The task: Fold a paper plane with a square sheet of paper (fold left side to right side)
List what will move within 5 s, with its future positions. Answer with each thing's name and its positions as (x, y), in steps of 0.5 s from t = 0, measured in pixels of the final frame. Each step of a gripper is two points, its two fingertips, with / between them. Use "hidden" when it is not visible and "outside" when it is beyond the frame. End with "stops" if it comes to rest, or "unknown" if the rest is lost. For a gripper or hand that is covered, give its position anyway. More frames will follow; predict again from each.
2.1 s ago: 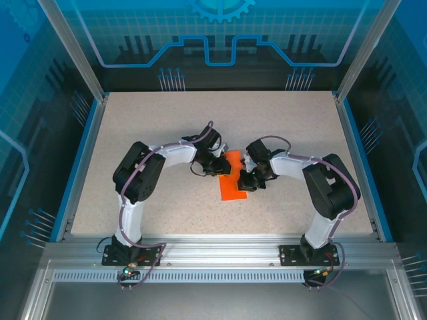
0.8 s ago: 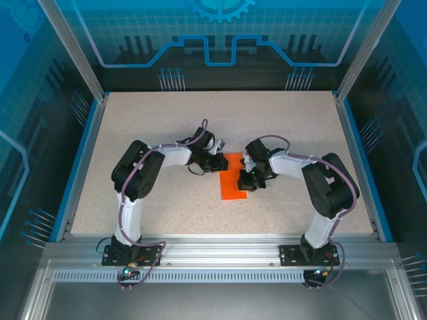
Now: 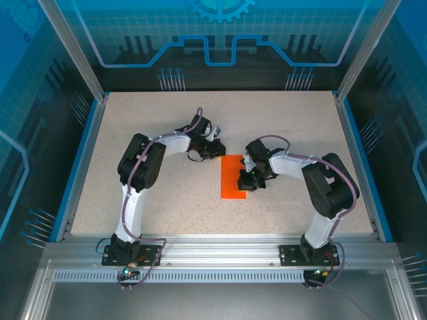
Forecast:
robot's left gripper: (223, 155)/(224, 155) (216, 146)/(219, 145) (215, 148)/(219, 147) (223, 171)/(228, 170) (223, 172)/(227, 171) (223, 172)/(227, 171) (218, 173)/(225, 171) (226, 175)/(238, 182) (235, 189)/(246, 203) (235, 187)/(242, 196) (235, 191)/(236, 191)
robot's right gripper: (240, 190)/(240, 190) (240, 190)/(240, 190) (235, 175)/(245, 177) (242, 171)/(254, 176) (242, 181)/(251, 186) (238, 187)/(246, 191) (235, 181)/(242, 185) (233, 169)/(238, 174) stops

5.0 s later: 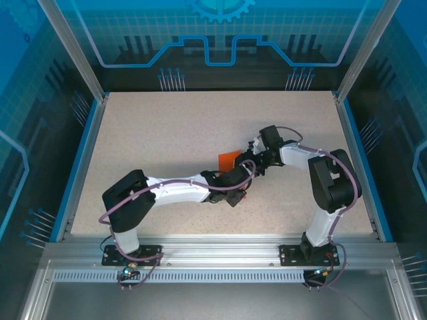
robot's left gripper: (235, 190)/(235, 190) (230, 186)/(230, 186) (227, 181)/(227, 181) (223, 184)/(223, 184) (222, 183)/(222, 183) stops
robot's right gripper: (234, 168)/(240, 172) (246, 163)/(252, 166) (244, 191)/(244, 191) (243, 195)/(243, 195) (243, 196)/(243, 196) (243, 196)/(243, 196) (243, 196)/(243, 196) (243, 196)/(243, 196) (243, 196)/(243, 196) (241, 190)/(241, 190) (230, 175)/(230, 175)

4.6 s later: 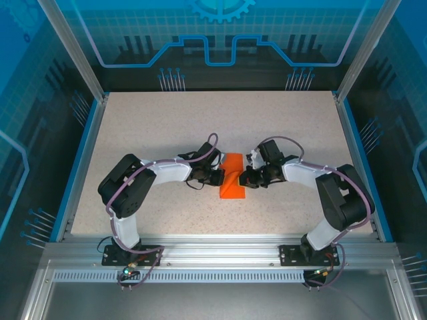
robot's left gripper: (221, 181)/(221, 181) (221, 181)/(221, 181) (221, 180)/(221, 180) (221, 180)/(221, 180) (221, 180)/(222, 180) (219, 176)/(223, 176) (229, 192)/(233, 192) (228, 190)/(232, 191) (226, 189)/(230, 190) stops
robot's right gripper: (239, 184)/(239, 184) (228, 175)/(228, 175) (229, 178)/(229, 178) (232, 181)/(232, 181) stops

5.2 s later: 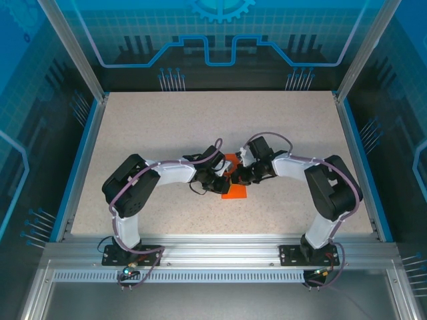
robot's right gripper: (231, 182)/(231, 182) (231, 185)/(231, 185) (233, 185)/(233, 185) (239, 181)/(239, 181) (248, 175)/(248, 175) (247, 172)/(247, 172) (234, 184)/(234, 184) stops

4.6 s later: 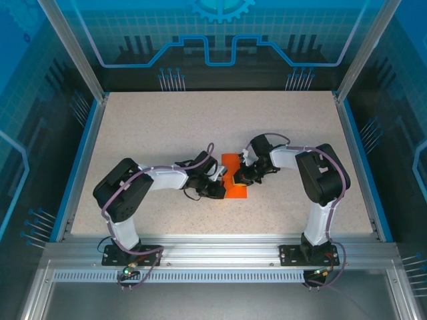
orange folded paper: (234, 176) (234, 176) (234, 176) (234, 176) (235, 176) (235, 175) (235, 175) (234, 174) (236, 170) (242, 146) (243, 118)
robot's left gripper: (224, 197)/(224, 197) (226, 191)/(226, 191) (231, 191)/(231, 191) (227, 194)/(227, 194) (215, 197)/(215, 197) (218, 173)/(226, 172) (227, 175)/(229, 175) (223, 175)/(223, 175) (218, 172)/(225, 171) (200, 152)/(214, 147) (220, 134)/(226, 131)
robot's right gripper: (234, 184)/(234, 184) (234, 184)/(234, 184) (234, 184)/(234, 184) (234, 184)/(234, 184) (234, 182)/(236, 182) (240, 163)/(251, 167) (240, 165)/(254, 172) (234, 172)/(246, 179) (233, 172)/(234, 172) (247, 145)/(247, 145) (247, 118)/(247, 118)

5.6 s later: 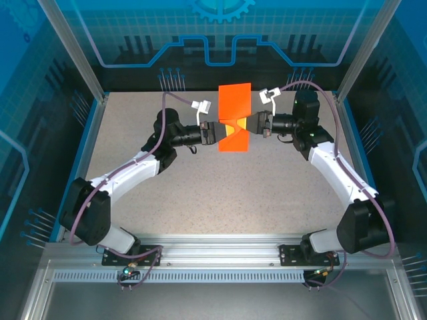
orange folded paper: (234, 118) (234, 124) (228, 138) (212, 151) (208, 159) (213, 166) (217, 167) stops
robot's left gripper: (232, 130)/(234, 130) (232, 133)/(233, 133) (232, 146)/(232, 146) (210, 160)/(210, 160) (203, 169)/(203, 169) (214, 173)/(216, 174) (218, 171)/(229, 172) (207, 161)/(218, 157) (201, 169)/(211, 164) (201, 170)/(212, 165) (203, 173)/(213, 167)
robot's right gripper: (238, 122)/(238, 122) (241, 126)/(242, 125) (259, 136)/(270, 136) (276, 152)/(292, 154) (277, 155)/(293, 157) (276, 158)/(292, 161) (270, 159)/(289, 163) (253, 162)/(271, 166) (227, 148)/(238, 151) (220, 149)/(231, 152) (220, 150)/(231, 153)

